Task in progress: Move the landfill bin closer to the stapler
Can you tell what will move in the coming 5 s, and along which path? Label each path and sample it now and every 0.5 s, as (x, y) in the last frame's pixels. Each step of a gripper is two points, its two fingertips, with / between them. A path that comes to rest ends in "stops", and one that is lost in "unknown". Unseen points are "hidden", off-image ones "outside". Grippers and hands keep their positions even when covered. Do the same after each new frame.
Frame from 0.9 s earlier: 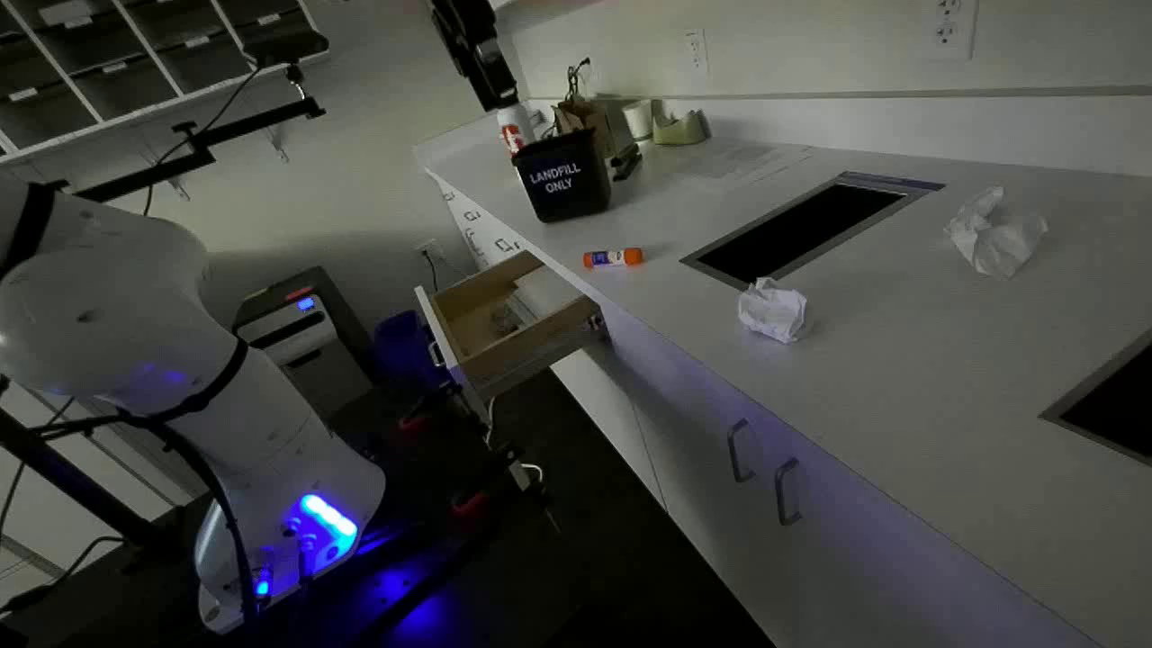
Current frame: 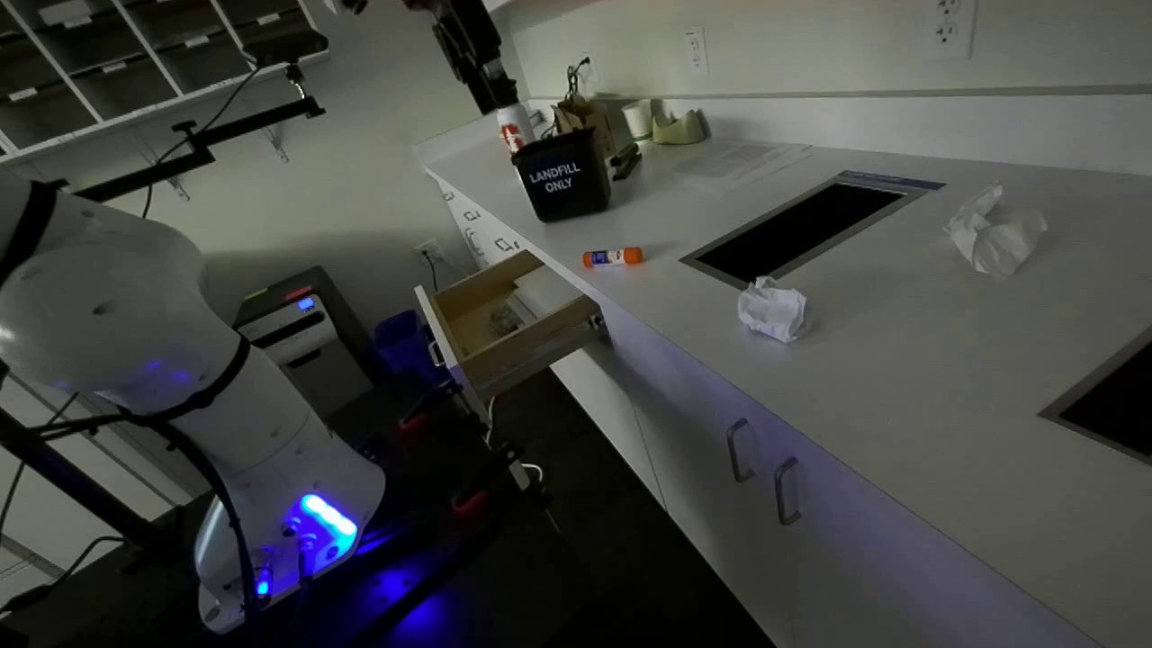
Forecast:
black landfill bin: (562, 175) (562, 175) (562, 175) (562, 175) (562, 175) (562, 175) (562, 175) (562, 174) (566, 172) (570, 165) (582, 160)
gripper: (510, 102)/(493, 112) (507, 121)/(488, 120) (513, 128)/(495, 124) (511, 130)/(495, 124) (523, 144)/(514, 133) (540, 149)/(531, 137) (538, 151)/(530, 137) (563, 166)/(556, 153) (571, 164)/(568, 159) (575, 156)/(575, 155) (581, 153)/(582, 152)

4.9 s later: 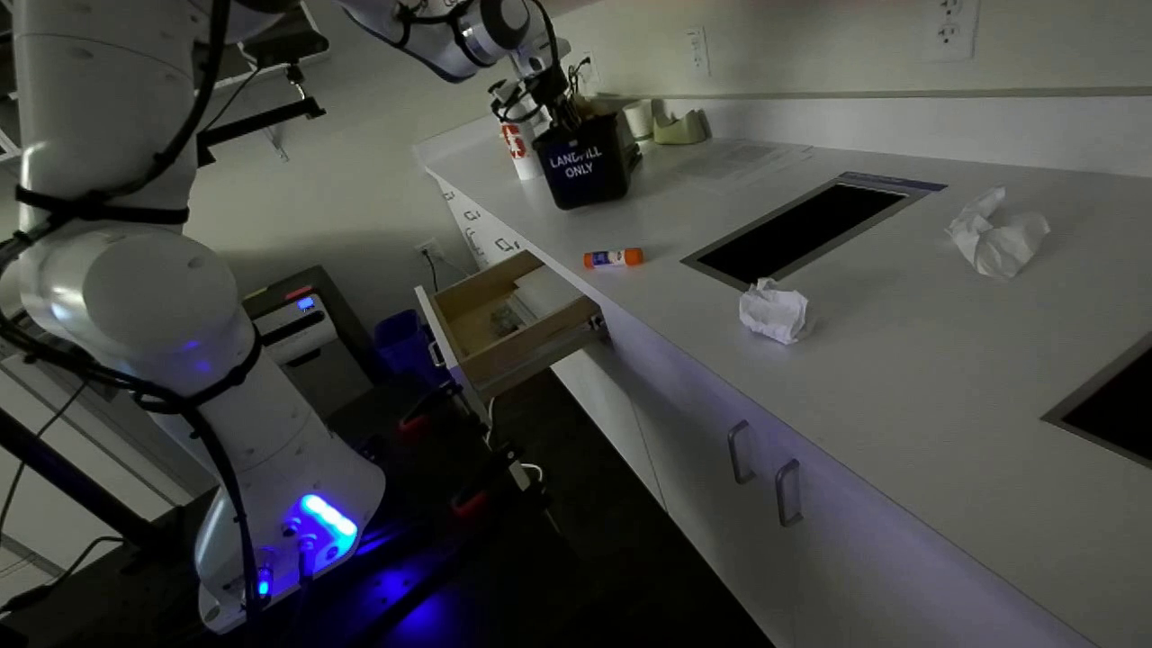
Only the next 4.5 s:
black landfill bin: (581, 160) (585, 158) (598, 148) (612, 139) (618, 143) (624, 148) stops
gripper: (582, 153)/(582, 152) (580, 153)/(580, 152) (574, 141)/(576, 140) (593, 136)/(596, 134) (614, 141)/(616, 140) (609, 144)/(611, 143) (598, 154)/(612, 146) (575, 144)/(605, 125) (551, 101)/(582, 78) (526, 77)/(559, 52)

